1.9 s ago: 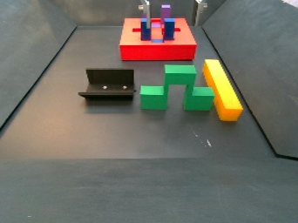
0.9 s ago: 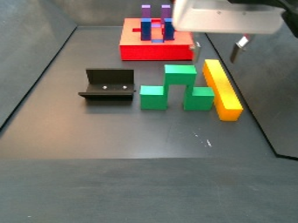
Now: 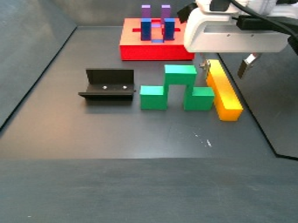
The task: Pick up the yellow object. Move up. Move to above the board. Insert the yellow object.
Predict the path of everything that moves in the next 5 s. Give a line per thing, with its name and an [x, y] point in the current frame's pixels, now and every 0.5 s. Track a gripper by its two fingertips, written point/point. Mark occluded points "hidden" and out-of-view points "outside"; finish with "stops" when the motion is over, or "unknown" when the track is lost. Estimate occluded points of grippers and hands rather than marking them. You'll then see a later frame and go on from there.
gripper: [204, 76]/[238, 76] [199, 83]/[232, 82] [200, 89]/[232, 87] [200, 88]/[232, 87] [209, 87]/[223, 87] [208, 86]/[222, 86] [206, 86]/[221, 86] [207, 86]/[222, 86] [212, 65]/[227, 65] outside outside

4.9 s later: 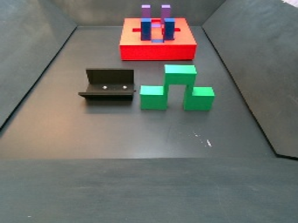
yellow bar: hidden hidden hidden hidden hidden [150, 9] [155, 8] [160, 8] stops
gripper: outside outside outside outside outside [141, 5]/[153, 4] [147, 8]/[158, 7] [153, 8]/[165, 7] stops

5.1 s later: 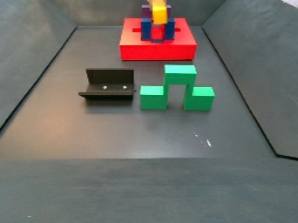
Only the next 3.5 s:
yellow bar: [159, 8] [157, 10] [156, 12] [155, 15] [156, 21] [156, 24] [156, 26] [156, 27]
gripper: [151, 8]/[162, 7] [151, 8]/[163, 7] [149, 13]/[161, 11] [148, 16]/[159, 15] [149, 21]/[160, 19] [150, 25]/[161, 23] [150, 27]/[160, 25] [150, 28]/[160, 26]

